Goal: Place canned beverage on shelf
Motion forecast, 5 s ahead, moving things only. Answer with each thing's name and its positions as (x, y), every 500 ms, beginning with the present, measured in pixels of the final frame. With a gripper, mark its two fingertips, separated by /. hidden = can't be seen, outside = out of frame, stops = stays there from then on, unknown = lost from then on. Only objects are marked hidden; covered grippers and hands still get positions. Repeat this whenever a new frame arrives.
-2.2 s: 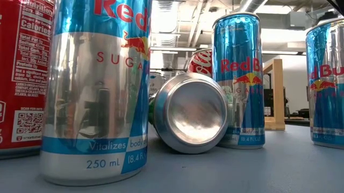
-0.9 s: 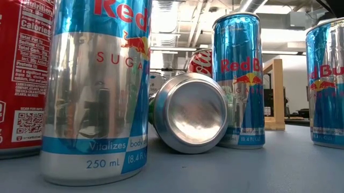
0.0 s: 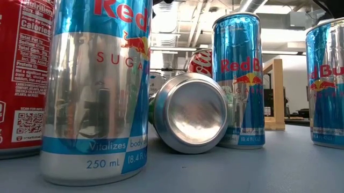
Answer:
white Celsius can: hidden (143, 68) (167, 66) (179, 73) (184, 75) (188, 77) hidden hidden hidden hidden hidden
robot's left gripper: (120, 16)/(112, 1) (119, 19)/(111, 3) (119, 21)/(112, 6) (119, 21)/(112, 6) stops
robot's right gripper: (131, 14)/(120, 31) (138, 26)/(135, 40) (158, 37)/(163, 42) (173, 55)/(179, 56) (182, 49)/(188, 52) (182, 63)/(188, 66) (174, 70)/(180, 73) (173, 78)/(179, 80) (171, 77)/(177, 79) stops

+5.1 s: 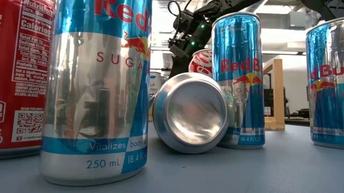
robot's left gripper: (120, 22)/(113, 9) (120, 22)/(113, 9) (120, 23)/(114, 10) (111, 11)/outside outside outside outside outside outside outside outside
robot's right gripper: (169, 78)/(175, 80) (167, 76)/(174, 78) (170, 58)/(176, 60) (172, 22)/(171, 30) (205, 4)/(201, 13) outside/(205, 4) outside/(204, 3) outside/(201, 2) outside/(202, 4) stops

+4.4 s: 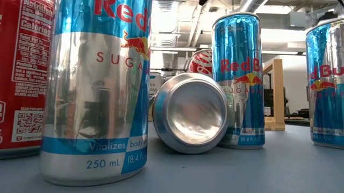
white Celsius can: hidden hidden hidden hidden hidden hidden hidden (149, 55) (169, 68) (171, 92) (171, 92)
robot's left gripper: outside outside outside outside outside outside (118, 5)/outside (154, 30)/(149, 23) (170, 50)/(165, 47) (173, 71)/(168, 70) (172, 71)/(167, 71)
robot's right gripper: outside/(201, 4) outside/(201, 4) outside/(202, 3) outside/(202, 4) outside/(202, 4) outside outside outside/(223, 2) stops

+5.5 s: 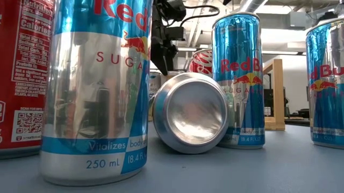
robot's left gripper: (172, 70)/(166, 71) (172, 67)/(166, 69) (169, 27)/(162, 26) outside outside outside outside outside outside outside outside
robot's right gripper: outside/(223, 4) (226, 0)/(224, 7) (228, 13)/(226, 22) (197, 58)/(198, 62) (201, 11)/(194, 24) (194, 21)/(193, 33) (203, 42)/(203, 49) (209, 26)/(213, 43) (201, 37)/(207, 52) (203, 45)/(210, 58) (207, 64)/(213, 74)

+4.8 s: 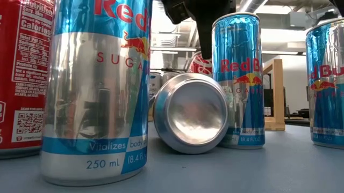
red Coca-Cola can: (205, 87) (205, 87) (202, 84) (200, 81) (200, 84) (202, 90) hidden hidden hidden hidden hidden
robot's right gripper: (210, 64)/(216, 73) (208, 67)/(213, 75) (205, 65)/(209, 72) (203, 56)/(204, 63) (203, 60)/(201, 64) (199, 71)/(198, 74) (198, 76)/(198, 77) (199, 84)/(199, 85) (198, 89)/(197, 89) stops

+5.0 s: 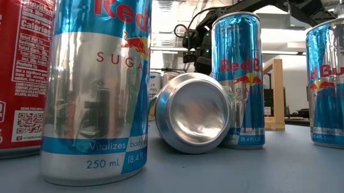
robot's right gripper: (196, 88)/(196, 89) (195, 86)/(195, 87) (195, 89)/(196, 90) (196, 92)/(195, 92) (191, 91)/(189, 90) (191, 90)/(190, 91) (189, 88)/(190, 90) (189, 88)/(189, 90) (189, 89)/(189, 90) (191, 89)/(190, 91) (198, 74)/(198, 77)

